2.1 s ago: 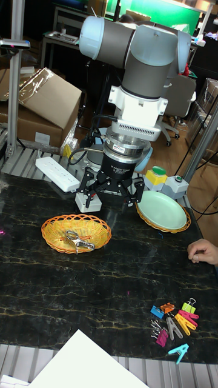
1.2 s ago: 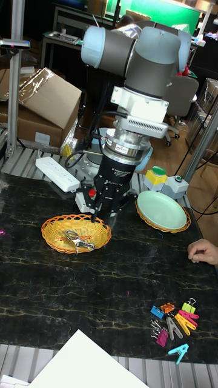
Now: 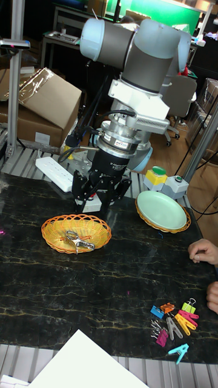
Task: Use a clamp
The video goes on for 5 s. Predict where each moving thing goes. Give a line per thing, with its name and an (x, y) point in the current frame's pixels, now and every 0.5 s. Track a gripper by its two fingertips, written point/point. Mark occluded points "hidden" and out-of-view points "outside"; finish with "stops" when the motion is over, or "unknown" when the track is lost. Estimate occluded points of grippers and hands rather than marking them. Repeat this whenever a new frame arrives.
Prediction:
black two-finger gripper: (80, 213)/(103, 214) (82, 213)/(111, 210) (88, 210)/(114, 206) (87, 210)/(114, 206) (87, 214)/(114, 209) (83, 220)/(109, 215) (76, 225)/(102, 221) (74, 223)/(99, 219) (73, 230)/(99, 226) (73, 236)/(98, 232) (72, 242)/(96, 238)

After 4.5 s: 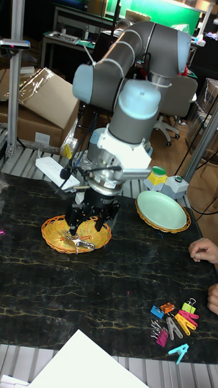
silver metal clamp: (78, 241) (78, 241) (78, 241) (78, 241) (78, 241) (78, 242) (77, 241) (75, 239) (78, 236) (76, 233) (67, 238)
yellow wicker basket with orange rim: (76, 234) (76, 234) (76, 234) (76, 234) (76, 234) (77, 234) (79, 234) (83, 233) stops
black two-finger gripper: (73, 236)/(98, 232) (72, 242)/(96, 238) (71, 249)/(94, 244) (72, 251)/(96, 246) (73, 253)/(97, 248) (74, 254)/(96, 249) (77, 254)/(92, 250) (83, 252)/(89, 251) (87, 248)/(91, 248) (85, 245)/(89, 245) (77, 250)/(81, 249)

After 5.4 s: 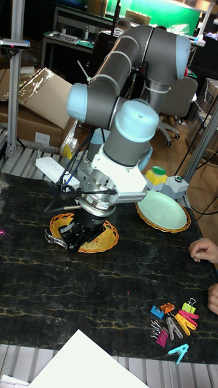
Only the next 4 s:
silver metal clamp: (60, 242) (62, 244) (63, 246) (65, 246) (67, 247) (68, 248) (67, 250) stops
black two-finger gripper: (71, 254)/(75, 253) (72, 256)/(77, 254) (72, 257)/(78, 255) (71, 258)/(81, 255) (70, 260)/(84, 254) (69, 260)/(88, 253) (68, 258)/(93, 246) (67, 258)/(94, 244) (78, 250)/(97, 244)

